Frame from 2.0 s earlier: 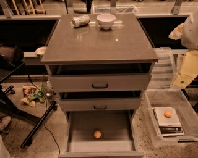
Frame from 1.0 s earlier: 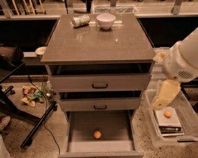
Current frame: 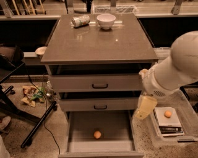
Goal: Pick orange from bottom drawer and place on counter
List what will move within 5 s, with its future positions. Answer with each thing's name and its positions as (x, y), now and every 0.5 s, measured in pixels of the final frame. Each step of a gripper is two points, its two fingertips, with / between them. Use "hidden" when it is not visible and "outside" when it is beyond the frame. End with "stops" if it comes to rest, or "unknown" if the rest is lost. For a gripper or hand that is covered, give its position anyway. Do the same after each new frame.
robot gripper with yellow fingers: (139, 73)/(135, 118) (134, 84)/(129, 124) (127, 93)/(121, 129) (126, 95)/(120, 130) (123, 100)/(116, 133) (119, 109)/(111, 139) (117, 116)/(108, 143) (115, 119)/(107, 145) (114, 119)/(105, 145) (111, 121)/(101, 144) (106, 124)/(96, 145)

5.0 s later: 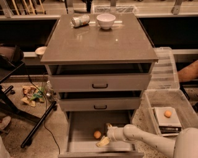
orange: (97, 135) (97, 135) (97, 135) (97, 135) (97, 135) (97, 135) (97, 135) (98, 136) (100, 137) (101, 137) (101, 136)
robot gripper with yellow fingers: (106, 124)/(96, 145) (105, 126)/(94, 145) (105, 127)/(92, 145) (104, 126)/(91, 143) (103, 125)/(90, 143) (100, 128)/(90, 139) (97, 131)/(92, 137) (97, 132)/(93, 138) (99, 132)/(95, 138) (100, 131)/(96, 137) (100, 131)/(97, 136)

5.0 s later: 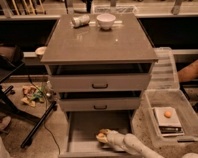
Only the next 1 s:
orange: (101, 136) (102, 132) hidden
robot gripper with yellow fingers: (100, 131)/(97, 136) (100, 125)/(98, 130) (100, 121)/(99, 123)

